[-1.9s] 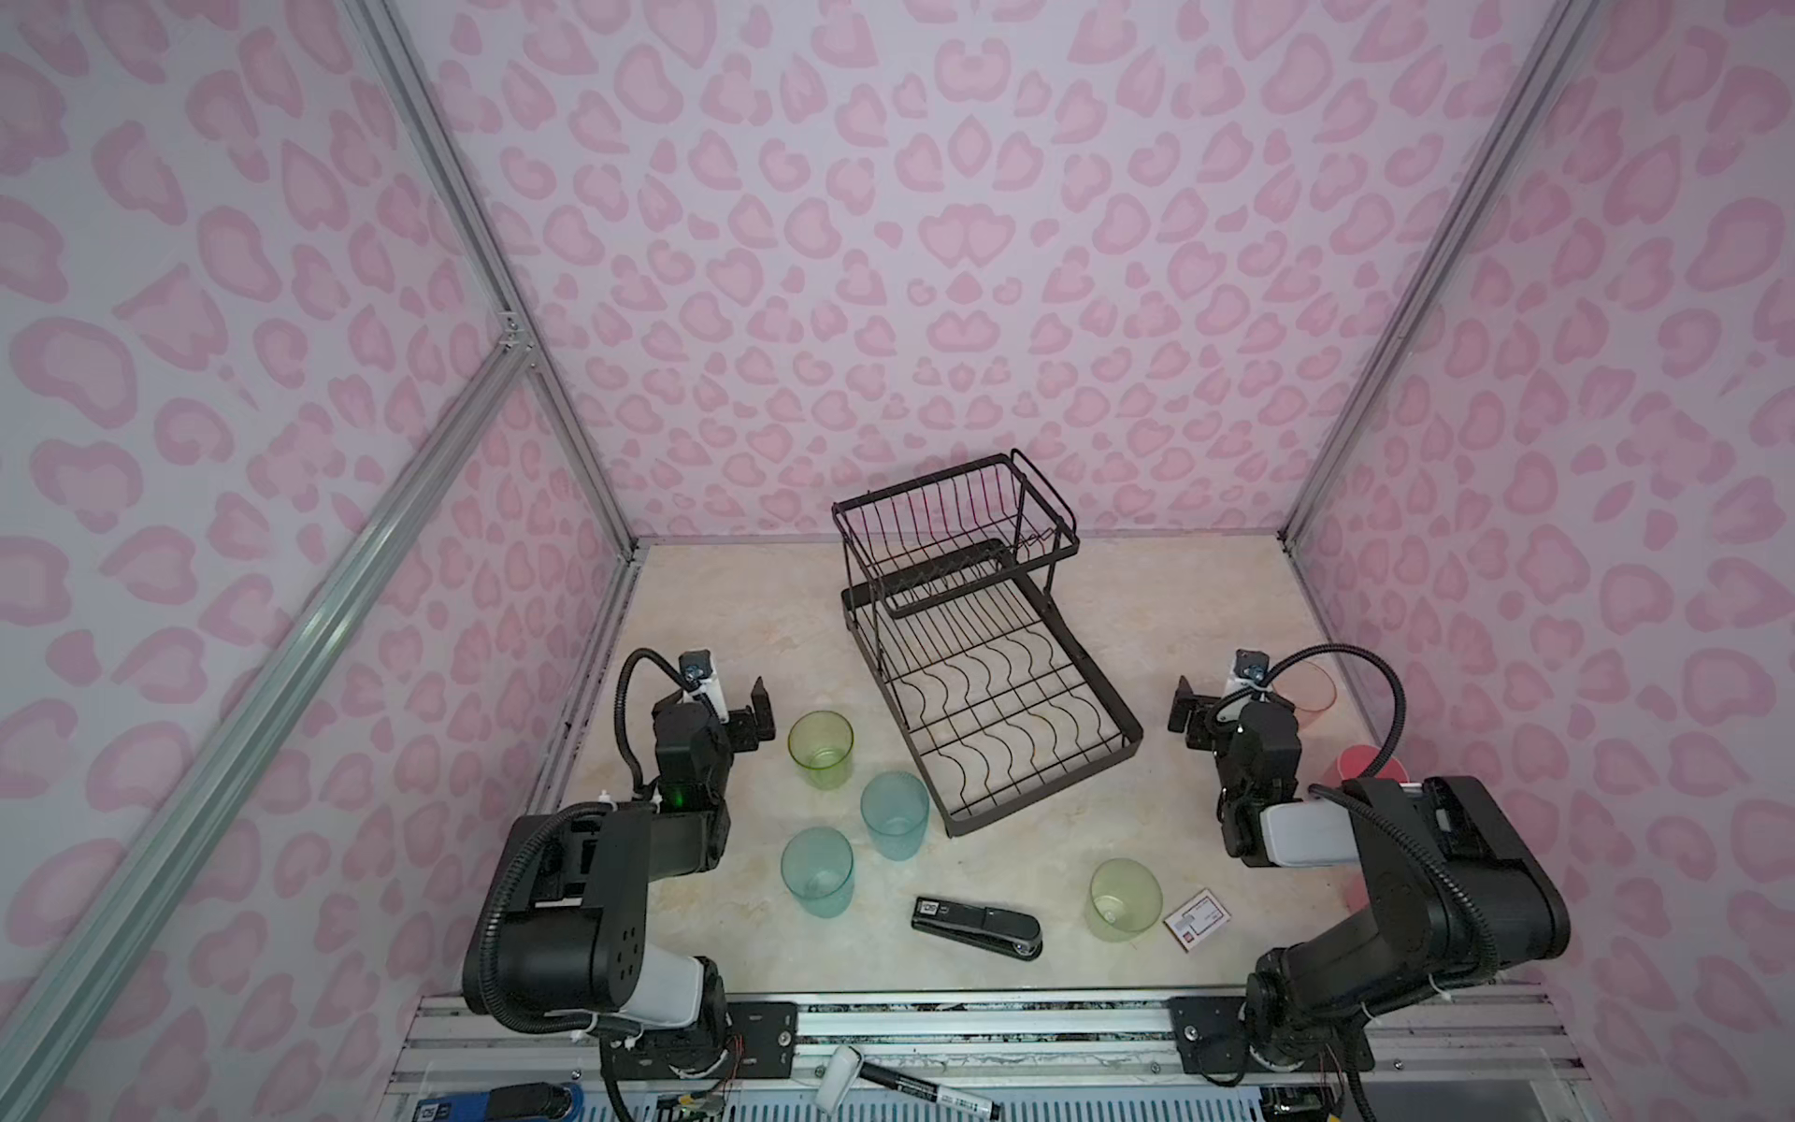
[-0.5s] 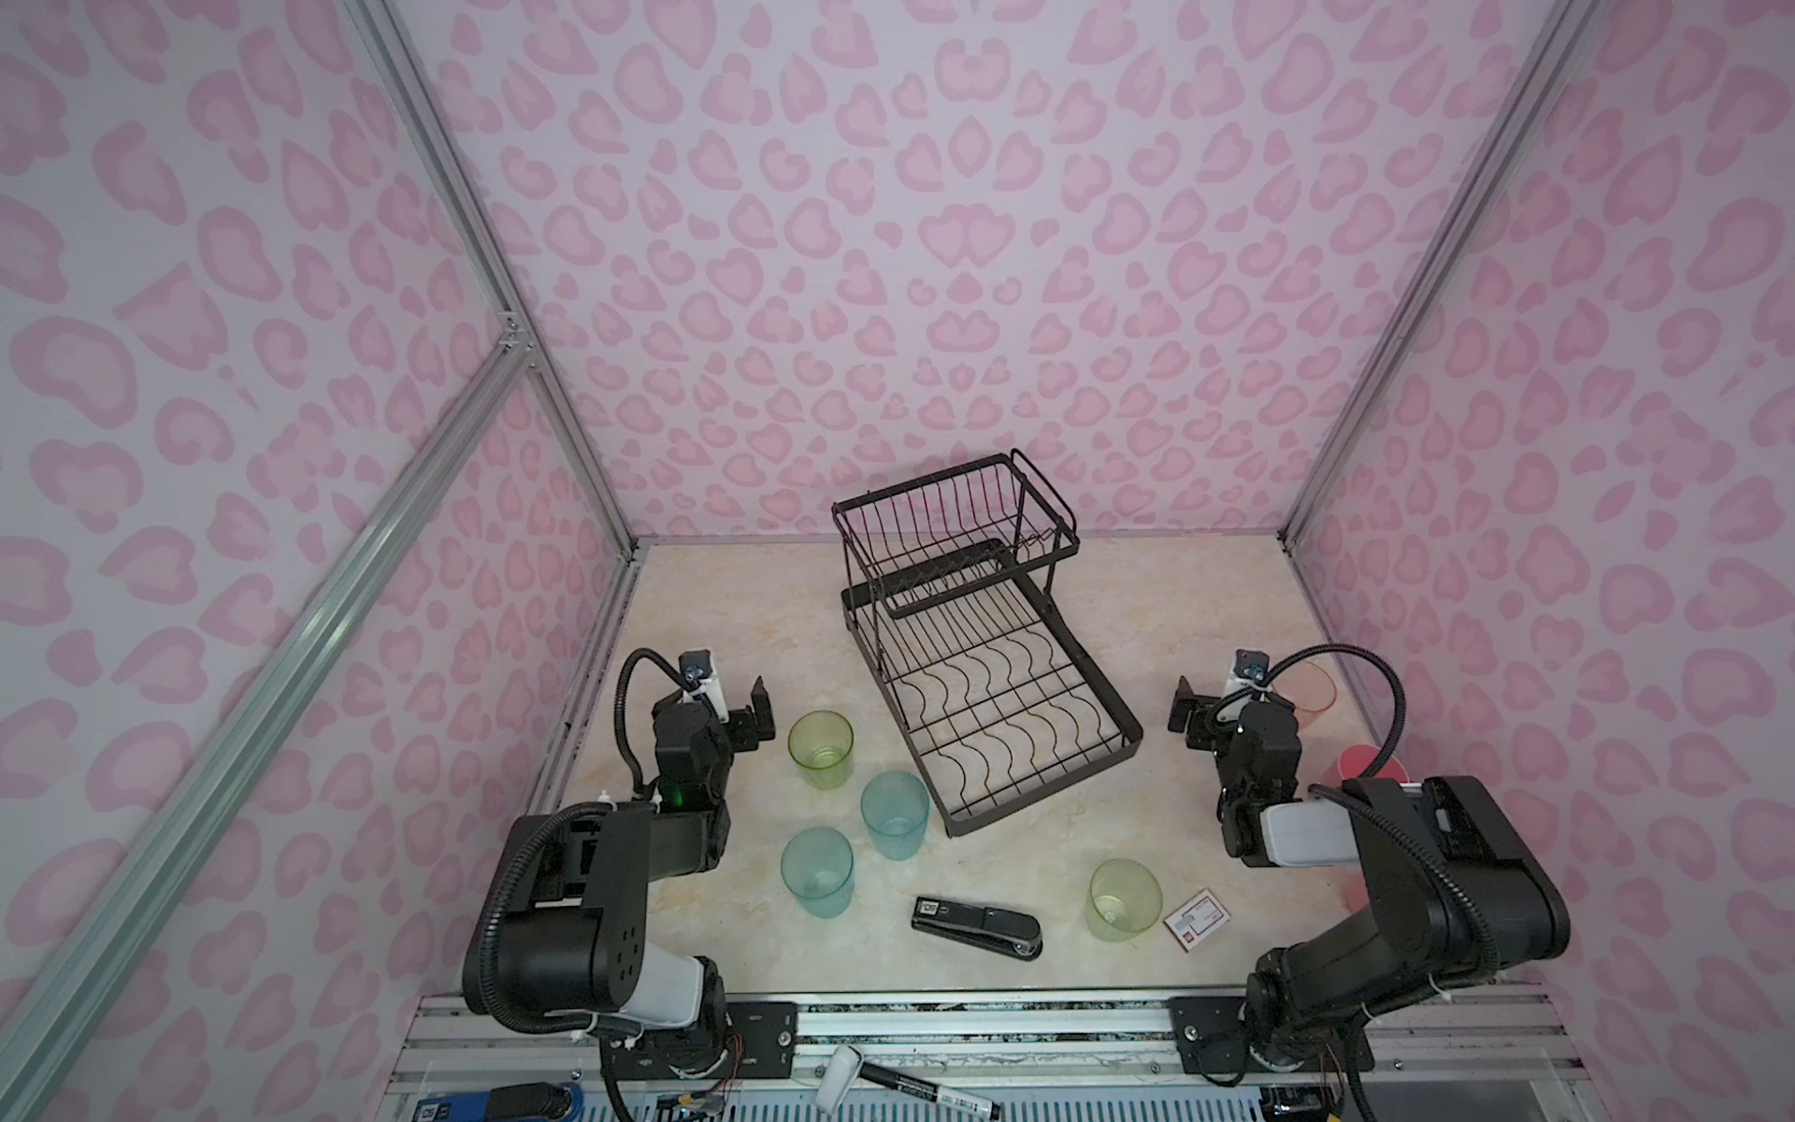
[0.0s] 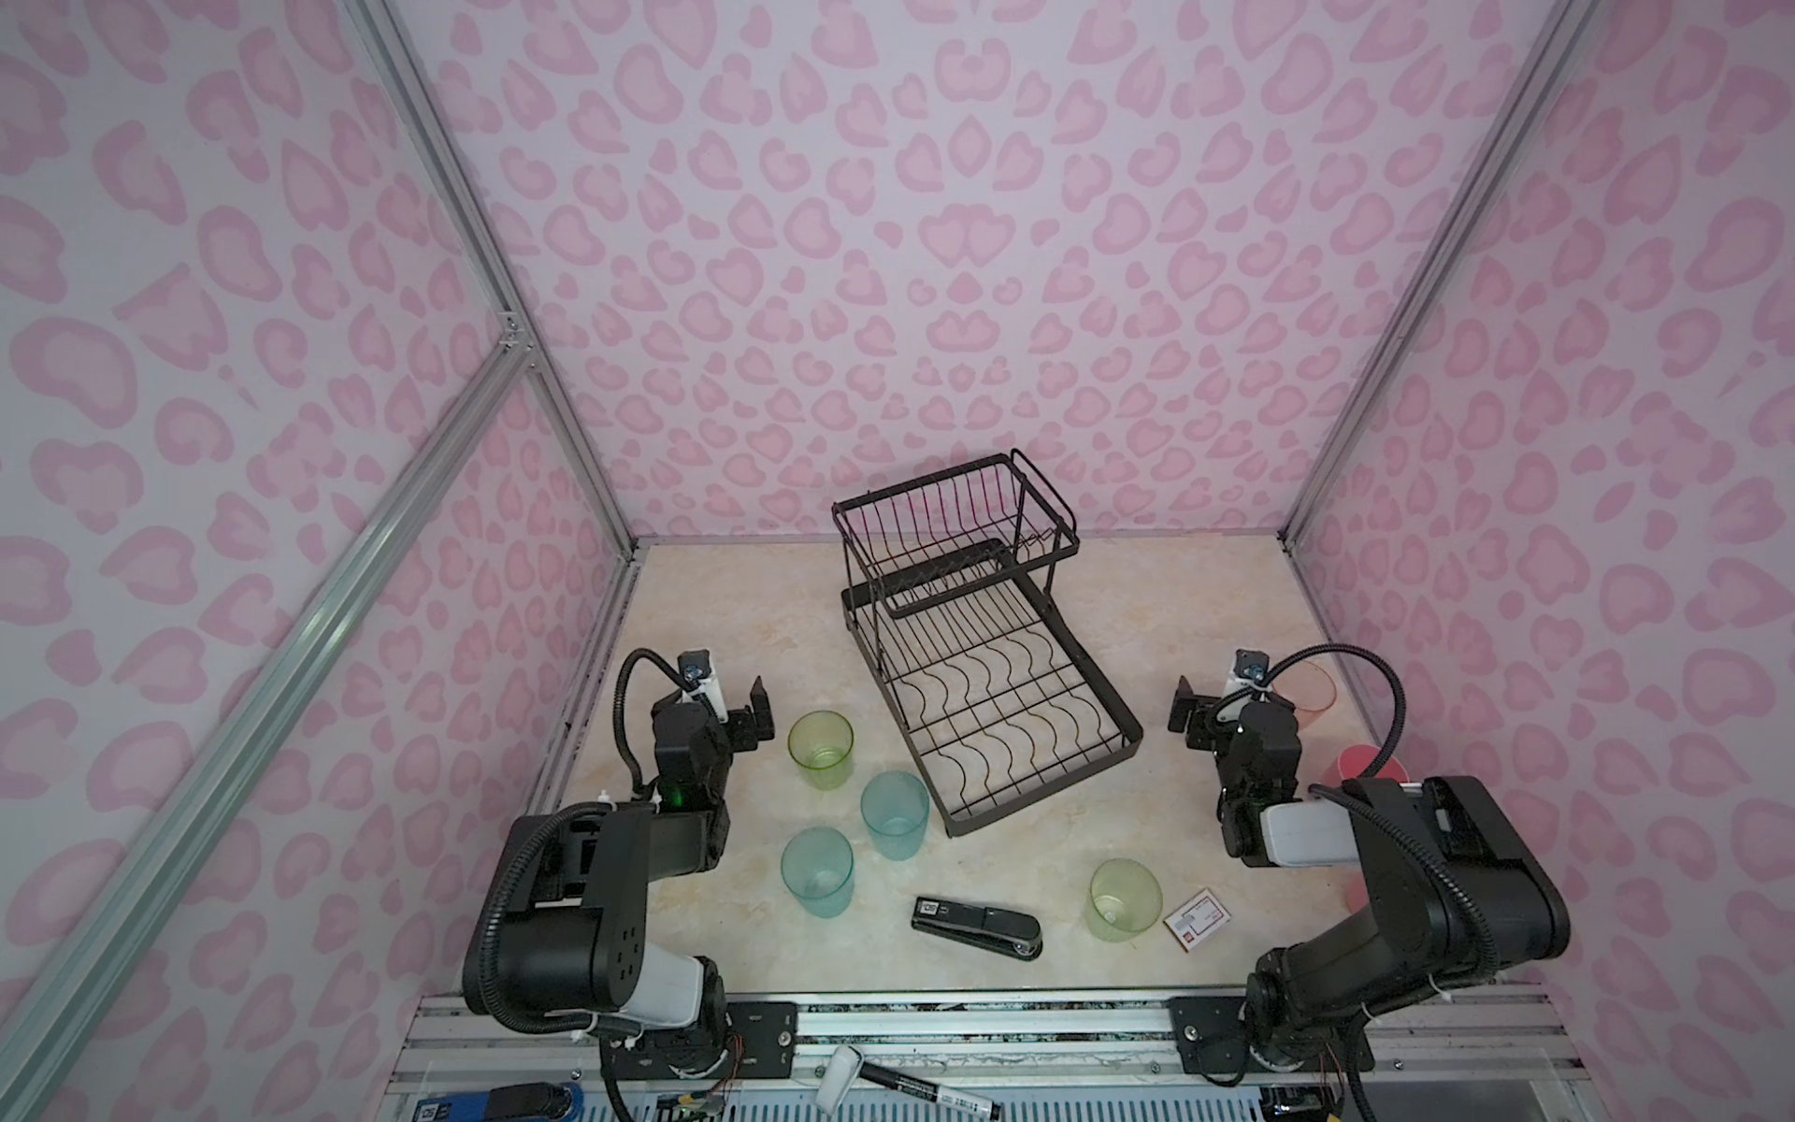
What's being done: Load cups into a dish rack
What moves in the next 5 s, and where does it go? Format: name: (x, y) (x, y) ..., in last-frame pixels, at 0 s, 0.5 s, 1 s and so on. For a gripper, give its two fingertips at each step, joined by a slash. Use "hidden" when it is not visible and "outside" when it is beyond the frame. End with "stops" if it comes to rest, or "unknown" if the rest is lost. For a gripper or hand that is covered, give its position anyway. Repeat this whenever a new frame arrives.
green translucent cup: (822, 749) (822, 749) (822, 749) (822, 749) (822, 749) (822, 749) (822, 749) (822, 746) (821, 729) (820, 712) (826, 698)
robot's left gripper: (691, 688)/(760, 682) (694, 688)/(762, 682) (691, 648)/(761, 641) (676, 624)/(747, 609) (691, 646)/(761, 620) (721, 725)/(779, 704) (760, 756)/(806, 742) (775, 748)/(802, 740) (791, 742)/(794, 741) (786, 728)/(791, 726) (784, 703)/(788, 701)
robot's right gripper: (1184, 681)/(1256, 689) (1184, 680)/(1256, 688) (1184, 664)/(1256, 672) (1196, 644)/(1267, 654) (1183, 611)/(1238, 623) (1129, 645)/(1182, 650) (1105, 662)/(1156, 664) (1096, 668)/(1146, 669) (1082, 669)/(1132, 668) stops

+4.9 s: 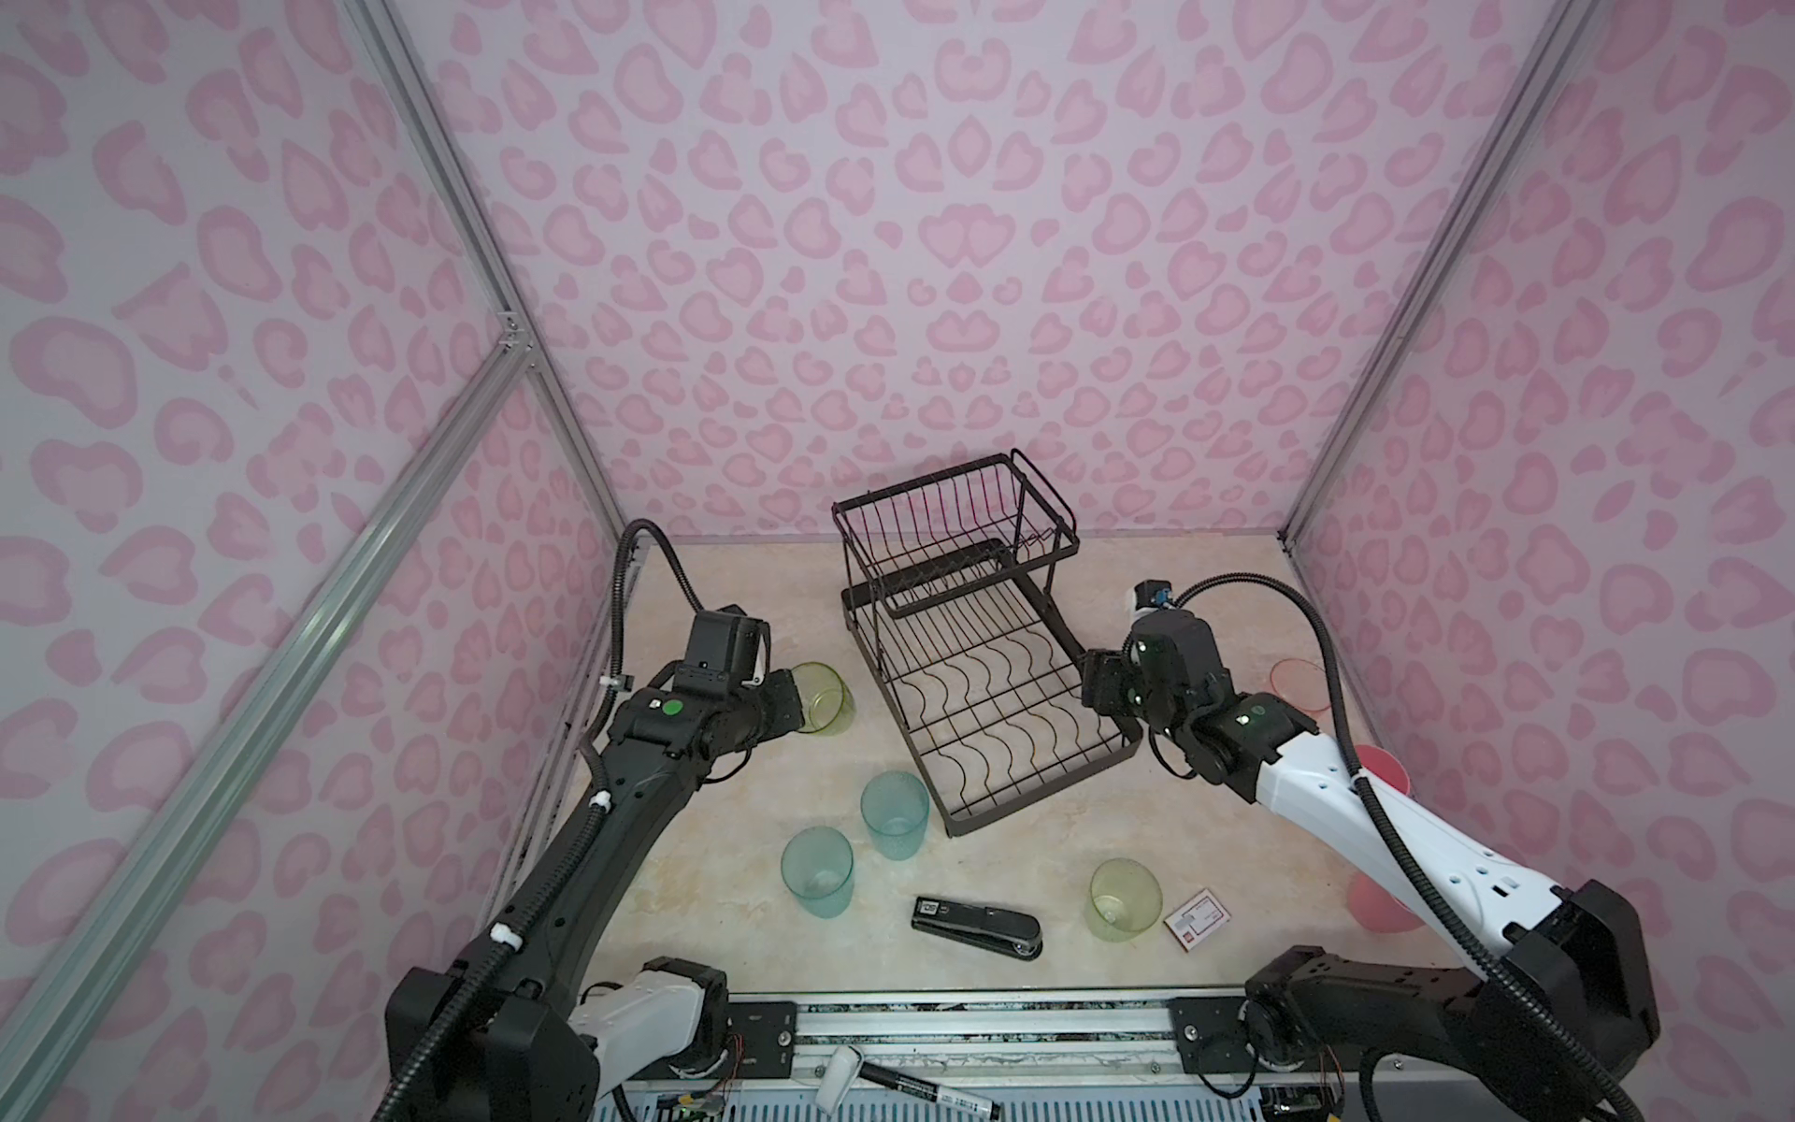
green translucent cup: (819, 698) (855, 698) (952, 706) (1029, 691) (1068, 670) (1088, 660) (1102, 654) (1105, 652) (1108, 649) (1111, 642) (1113, 634)
robot's left gripper: (783, 706)/(787, 705) (818, 703)/(822, 702) (912, 700)/(915, 700) (992, 680)/(996, 681) (1032, 663)/(1035, 664) (1050, 644)/(1054, 645) (1069, 643)/(1072, 644) (1067, 639)/(1084, 644) (1044, 634)/(1087, 646) (996, 642)/(1055, 654) (900, 644)/(966, 652)
robot's right gripper: (1080, 662)/(1130, 665) (1078, 657)/(1124, 672) (1096, 641)/(1122, 676) (1114, 634)/(1114, 681) (1128, 619)/(1114, 668) (1131, 613)/(1115, 663) (1123, 607)/(1108, 659) (1123, 608)/(1109, 651) (1134, 604)/(1128, 645) (1145, 612)/(1164, 644) (1098, 600)/(1145, 609)

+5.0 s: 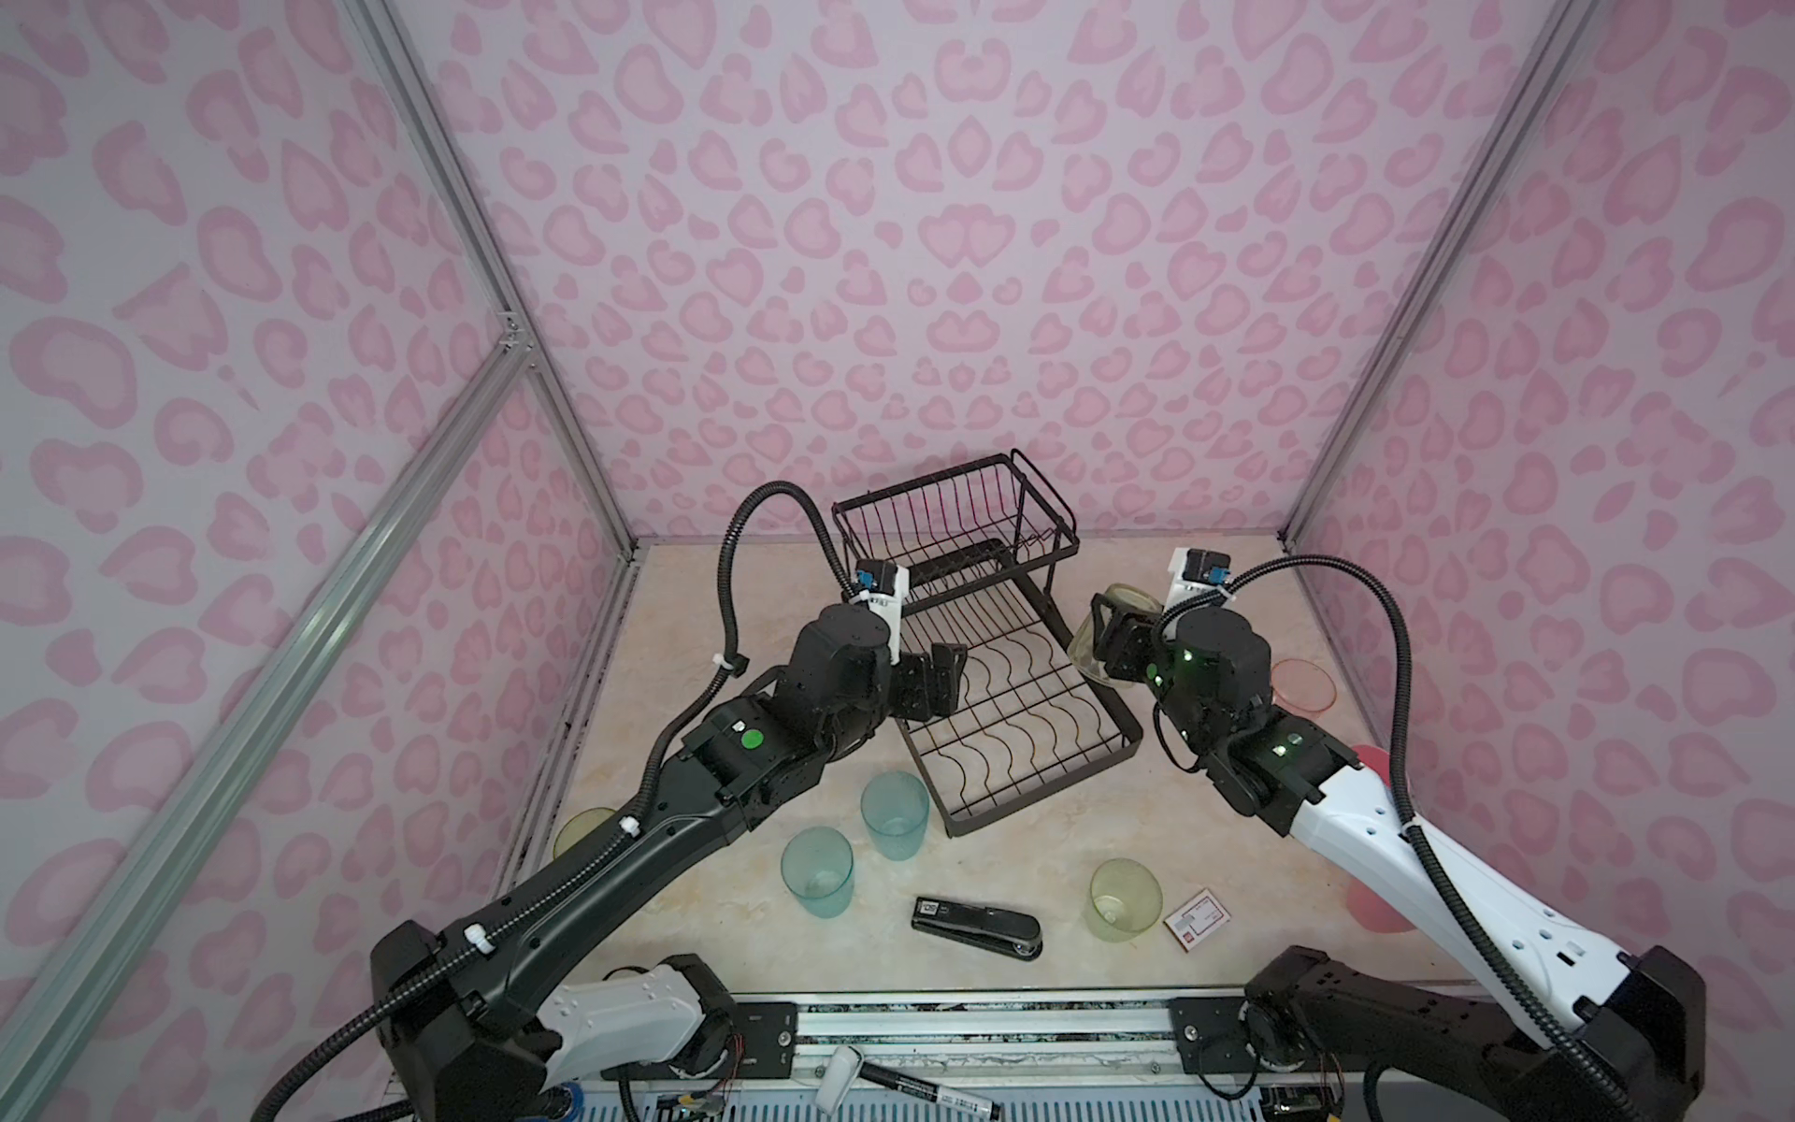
green translucent cup: (1113, 634) (1068, 647) (1032, 649) (1018, 631) (1017, 629) (1016, 627) (1016, 626) (1023, 633) stops
robot's left gripper: (900, 644)/(966, 652) (808, 637)/(876, 639) (793, 651)/(861, 656) (781, 647)/(848, 651) (779, 650)/(845, 653) (777, 651)/(843, 654) (773, 651)/(839, 654) stops
robot's right gripper: (1098, 600)/(1145, 609) (1048, 658)/(1095, 651) (1014, 632)/(1056, 623) (994, 614)/(1033, 604) (994, 600)/(1033, 592) (990, 605)/(1029, 596) (996, 610)/(1036, 601) (1000, 620)/(1041, 608) (1001, 637)/(1053, 621) (1007, 635)/(1064, 618) (1034, 651)/(1093, 638)

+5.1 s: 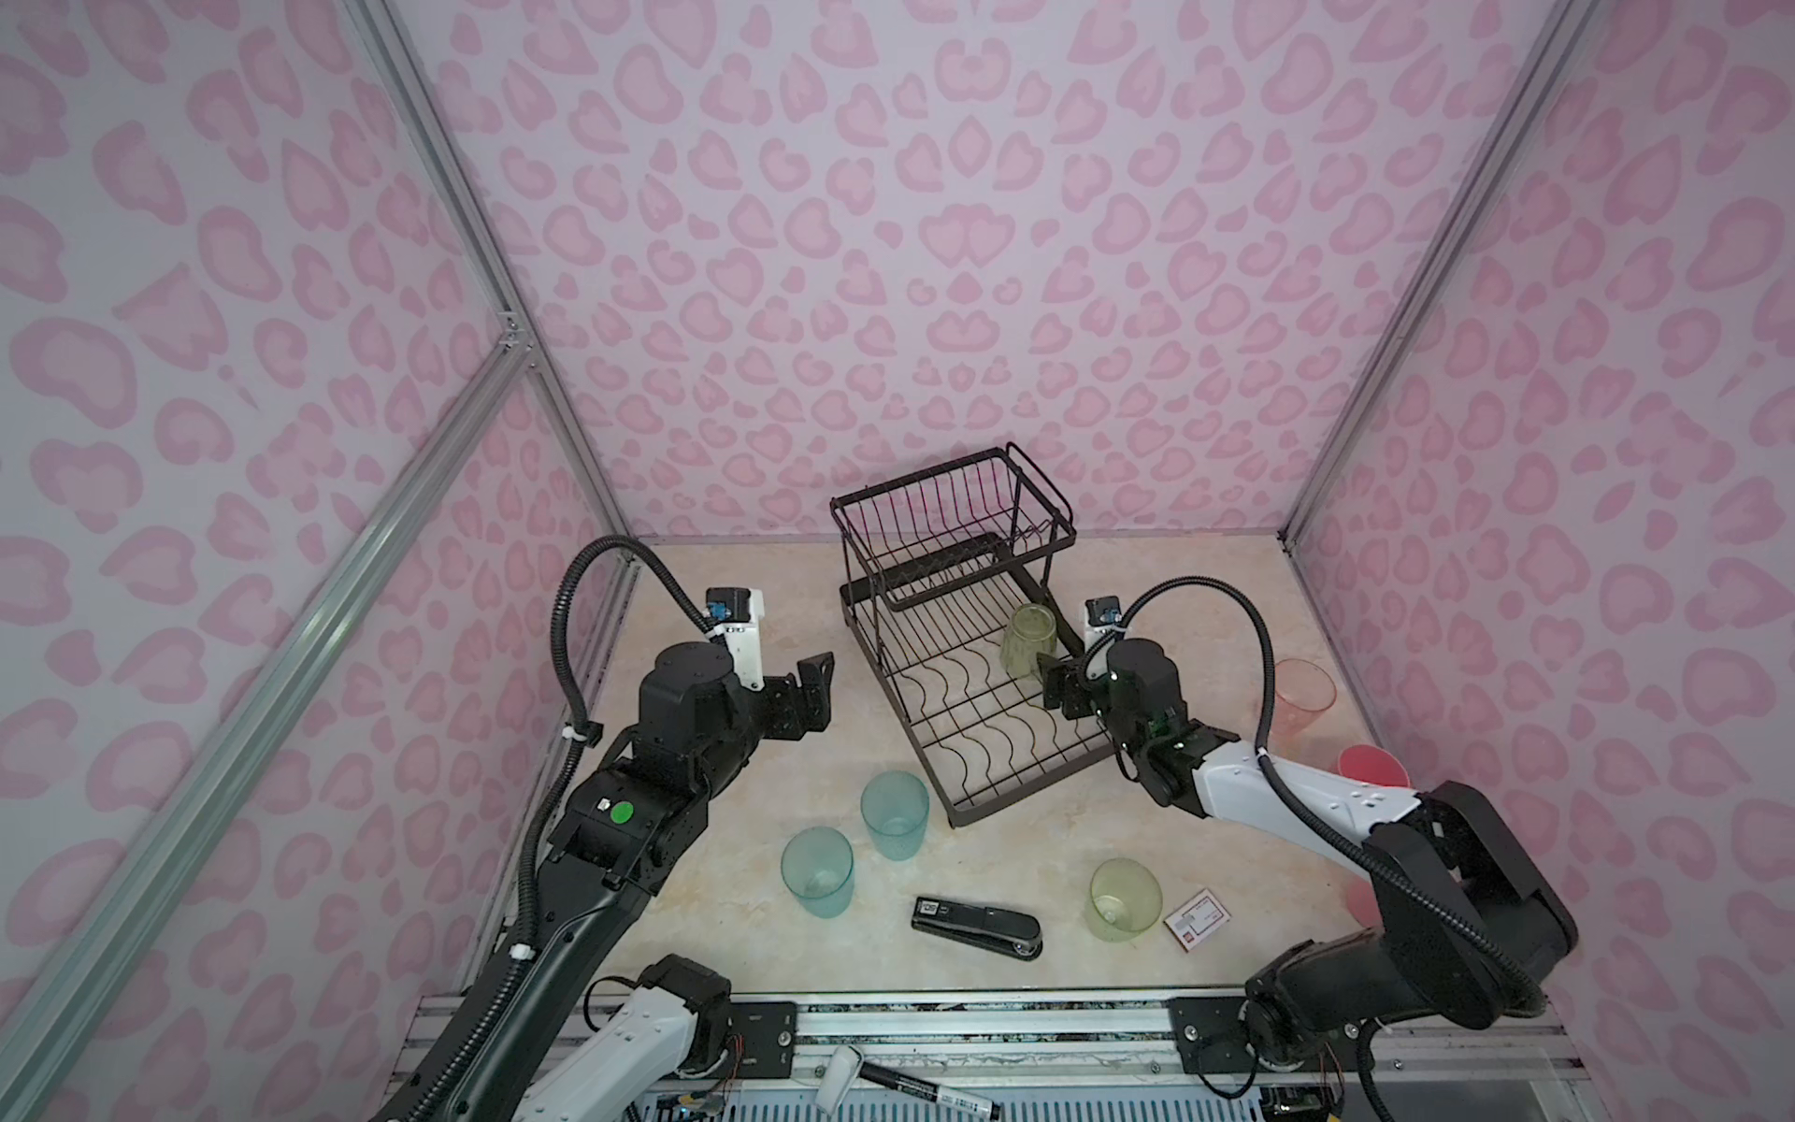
teal translucent cup: (895, 813) (895, 813) (895, 813) (895, 813) (895, 811) (895, 806) (897, 785) (904, 760) (949, 710) (996, 631) (1041, 572)
robot's left gripper: (759, 656)/(831, 658) (761, 667)/(820, 663) (794, 737)/(848, 735) (838, 771)/(886, 778) (854, 781)/(891, 788) (867, 785)/(878, 787) (867, 768)/(872, 769) (868, 751)/(872, 751) (908, 706)/(912, 707) (948, 619)/(952, 619) (992, 566)/(996, 567)
robot's right gripper: (1040, 656)/(1099, 644) (1074, 682)/(1133, 681) (1086, 719)/(1140, 724) (1087, 731)/(1139, 736) (1090, 731)/(1141, 737) (1091, 730)/(1142, 737) (1095, 721)/(1146, 728) (1098, 715)/(1150, 723) (1092, 685)/(1139, 701) (1135, 586)/(1156, 622) (1155, 521)/(1139, 568)

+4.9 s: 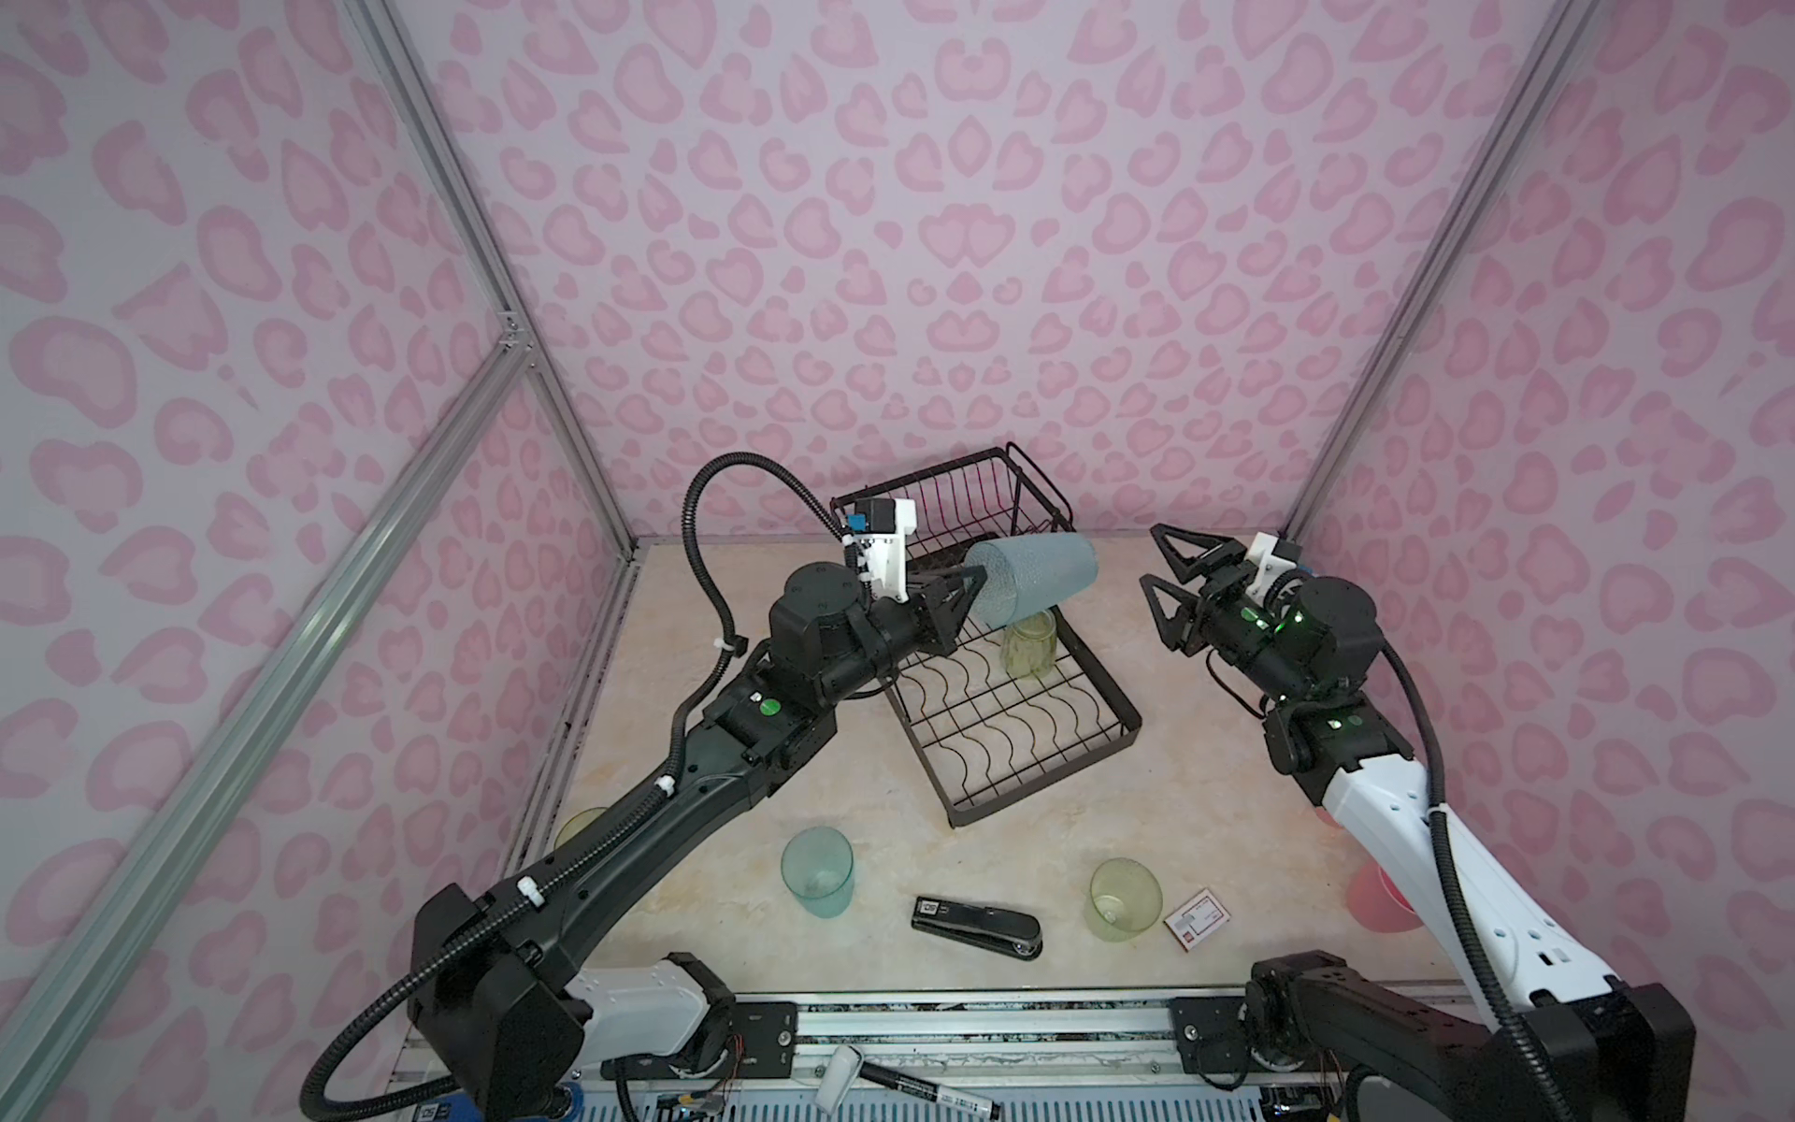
teal translucent cup: (1029, 575) (1088, 558) (1114, 552) (1125, 552) (1145, 573) (1124, 644) (1099, 695) (1083, 696) stops
robot's left gripper: (982, 573)/(986, 574) (1041, 553)/(1045, 553) (1077, 548)/(1080, 548) (1074, 545)/(1095, 548) (1051, 548)/(1096, 557) (986, 574)/(1050, 588) (864, 628)/(938, 635) (815, 661)/(890, 666) (809, 668)/(883, 672) (809, 672)/(882, 674) (790, 681)/(867, 682)
robot's right gripper: (1153, 529)/(1142, 575) (1161, 501)/(1137, 550) (1161, 499)/(1137, 546) (1160, 510)/(1143, 545) (1178, 522)/(1171, 556) (1149, 598)/(1180, 618) (1081, 664)/(1126, 661) (1062, 667)/(1106, 661) (1053, 668)/(1096, 663) (1057, 671)/(1101, 666) (1051, 667)/(1116, 660)

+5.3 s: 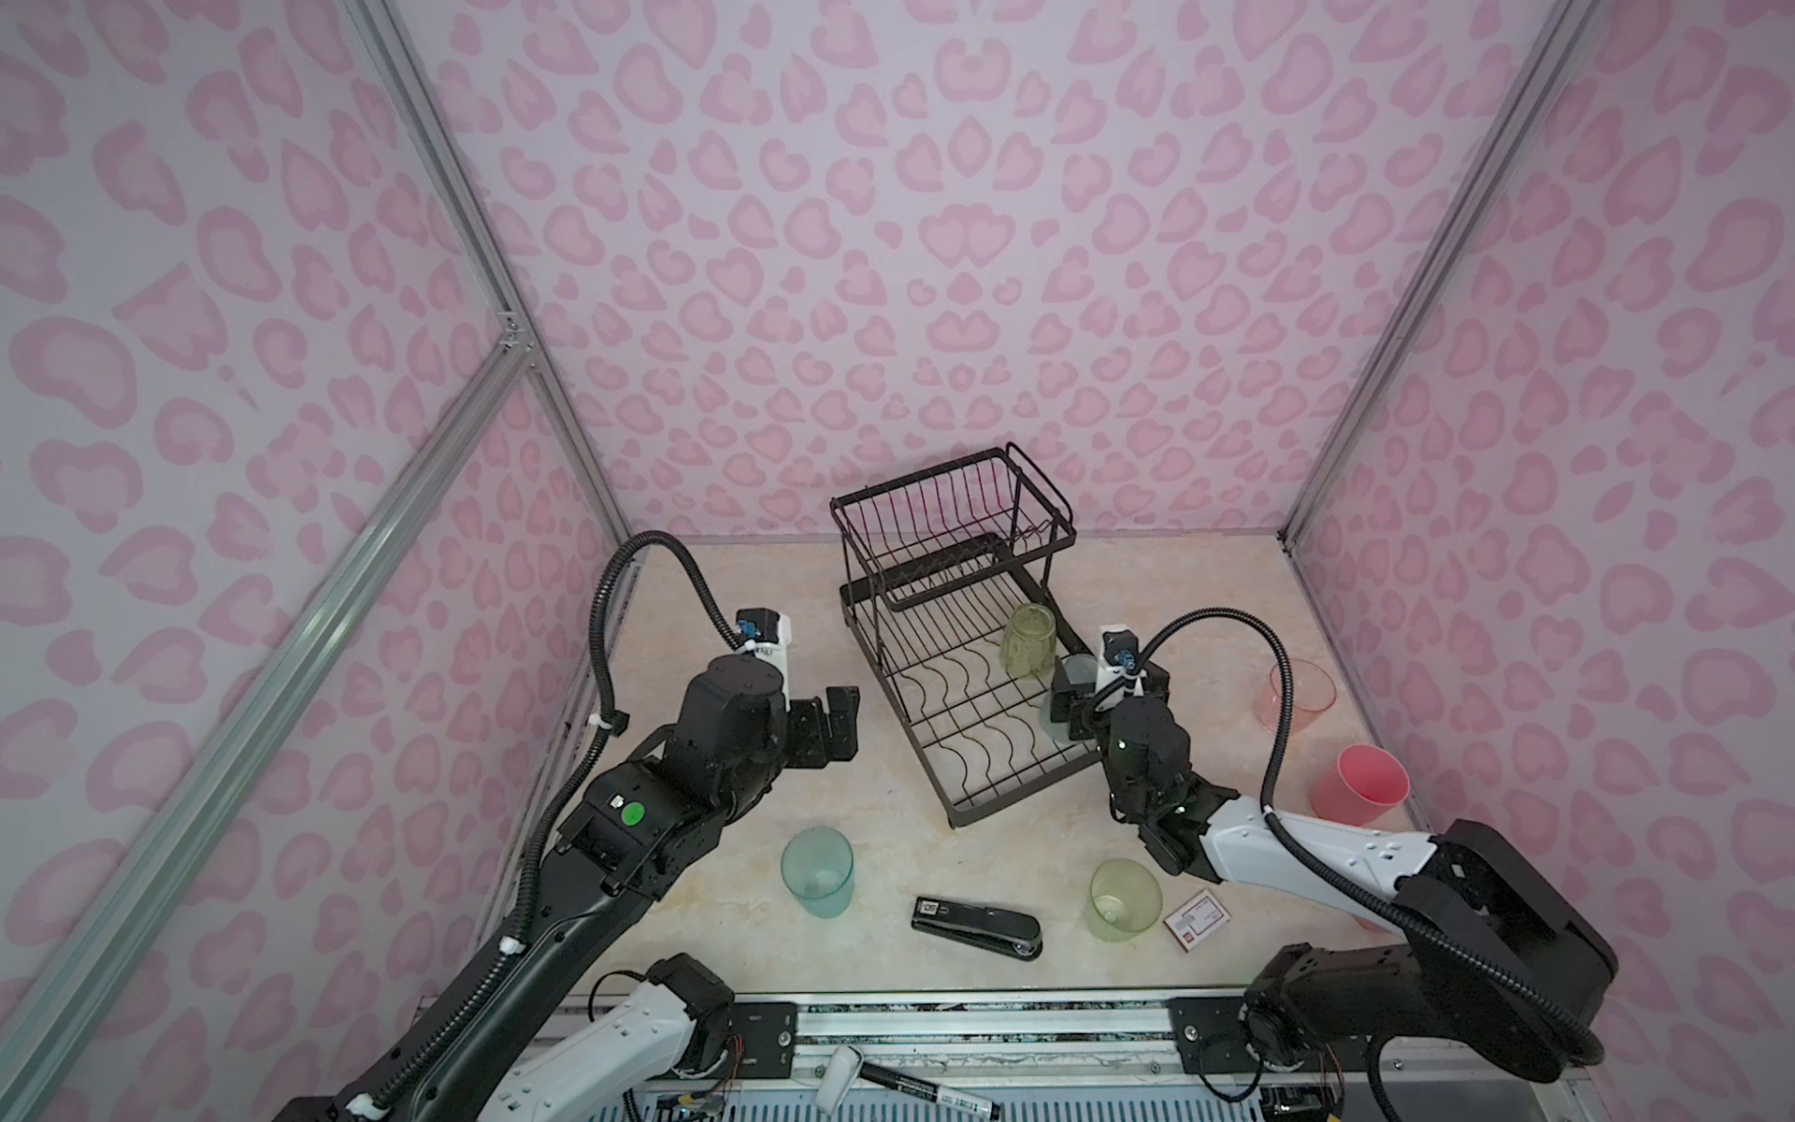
teal translucent cup: (819, 870) (819, 870) (819, 870) (819, 870) (819, 870) (819, 870) (817, 870) (816, 862) (834, 830) (869, 783) (892, 752)
robot's left gripper: (778, 693)/(857, 693) (758, 756)/(832, 748) (765, 824)/(824, 815) (788, 846)/(842, 839) (824, 853)/(869, 848) (834, 852)/(866, 849) (840, 857)/(859, 855) (843, 860)/(850, 860) (859, 833)/(864, 833) (884, 777)/(890, 776) (918, 723)/(922, 722)
robot's right gripper: (1060, 659)/(1129, 653) (1088, 661)/(1153, 660) (1118, 683)/(1175, 690) (1122, 692)/(1178, 698) (1127, 696)/(1182, 703) (1122, 705)/(1175, 712) (1119, 704)/(1172, 712) (1119, 706)/(1171, 713) (1118, 707)/(1170, 716) (1129, 693)/(1181, 706) (1108, 672)/(1154, 688)

